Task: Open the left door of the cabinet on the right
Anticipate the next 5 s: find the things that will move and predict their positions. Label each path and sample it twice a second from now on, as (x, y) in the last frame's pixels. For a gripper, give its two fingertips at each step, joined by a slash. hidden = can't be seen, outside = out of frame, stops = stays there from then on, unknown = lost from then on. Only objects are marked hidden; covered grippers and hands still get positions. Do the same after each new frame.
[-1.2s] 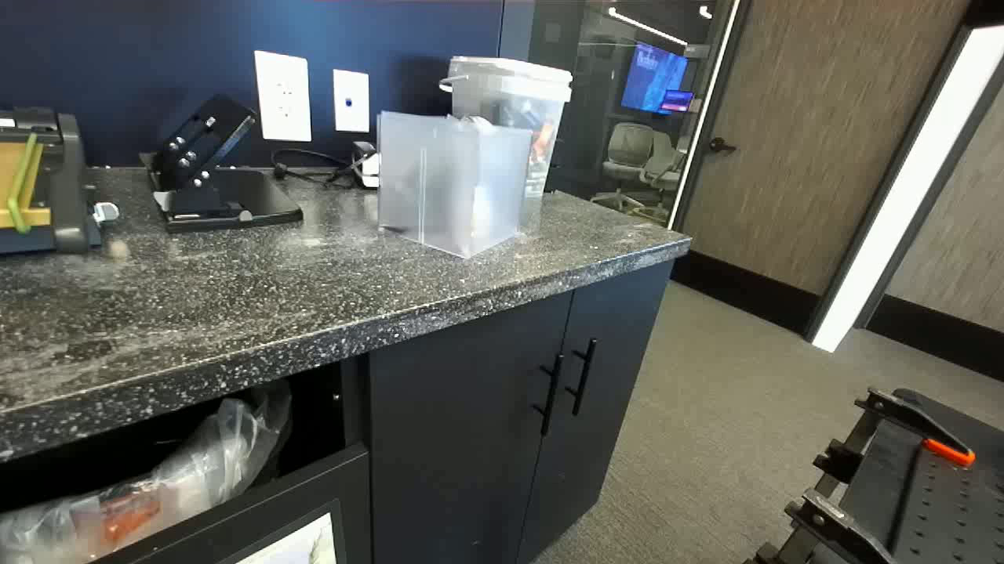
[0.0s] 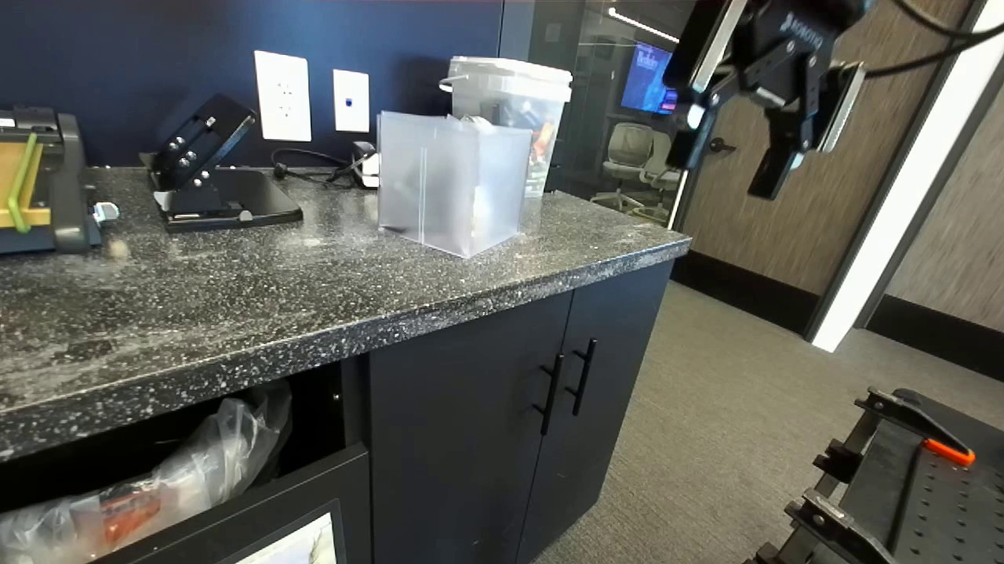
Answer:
dark cabinet door: (461, 443) (461, 443) (461, 443) (461, 443) (461, 443) (461, 443) (461, 443) (461, 443) (468, 452) (481, 473) (488, 487)
gripper: (757, 195)/(680, 171) (695, 326)/(627, 326) (648, 382)/(584, 389) (630, 413)/(572, 428) (581, 408)/(524, 417) (588, 397)/(534, 403) (566, 402)/(522, 409) (553, 405)/(537, 408) (564, 417)/(554, 419) (594, 467)/(583, 469) (604, 502)/(592, 503)

